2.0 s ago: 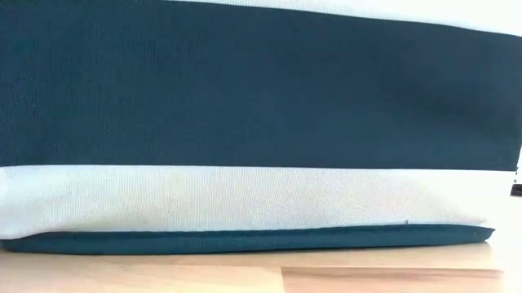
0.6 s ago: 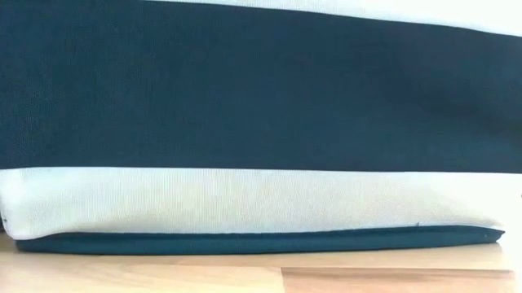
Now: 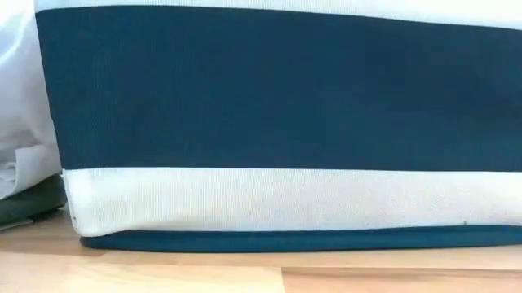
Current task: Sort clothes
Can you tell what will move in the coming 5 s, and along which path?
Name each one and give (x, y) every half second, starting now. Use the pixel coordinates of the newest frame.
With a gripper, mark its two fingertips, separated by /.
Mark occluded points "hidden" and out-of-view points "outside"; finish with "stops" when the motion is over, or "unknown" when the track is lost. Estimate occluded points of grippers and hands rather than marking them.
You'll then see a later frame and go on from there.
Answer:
navy and white striped fabric bin: (310, 107) (310, 107) (310, 107) (315, 108) (336, 111) (344, 112) (344, 112) (344, 112) (344, 112) (348, 112) (356, 114)
white garment: (37, 114) (37, 114) (37, 114) (41, 114) (60, 111) (69, 94) hidden hidden (167, 20) hidden hidden

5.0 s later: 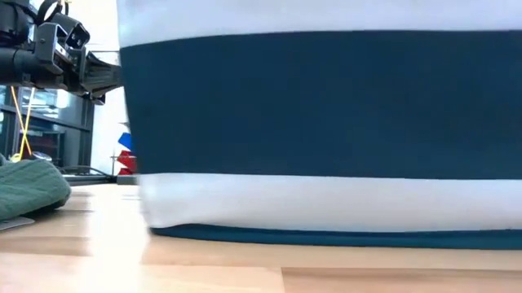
navy and white striped fabric bin: (356, 114) (376, 115) (397, 115) (416, 116) stops
white garment: hidden hidden (359, 45) (358, 54) (355, 59) stops
left gripper: (139, 77)/(137, 76) (139, 77)/(137, 76) (139, 77)/(137, 76) (139, 77)/(137, 76) (139, 77)/(137, 76) (139, 77)/(137, 76) (139, 77)/(137, 76) (139, 70)/(137, 68) (126, 58)/(133, 52) (93, 57)/(121, 43) outside

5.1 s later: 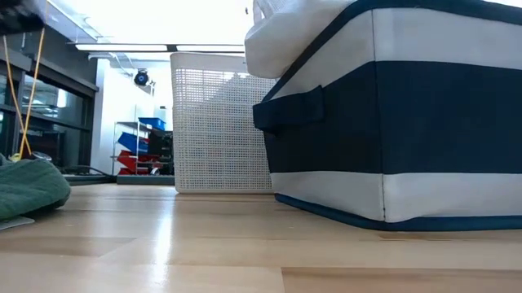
dark green garment: (11, 192) (11, 192) (22, 190) (73, 146) (173, 28) hidden hidden hidden hidden hidden hidden
left gripper: outside outside outside (20, 142)/(37, 134) outside (243, 53)/(254, 50) (236, 63)/(251, 59) (241, 54)/(254, 45) (208, 21)/(211, 15) (169, 23)/(167, 20) (148, 51)/(146, 47)

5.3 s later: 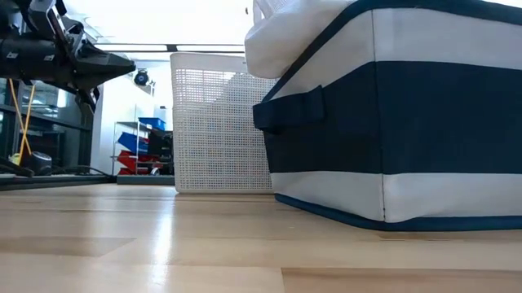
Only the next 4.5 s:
navy and white striped fabric bin: (416, 116) (418, 113) (420, 110) (423, 112) (426, 116) (428, 120) stops
white garment: (357, 59) (362, 55) (366, 52) (370, 56) (373, 61) (377, 66) stops

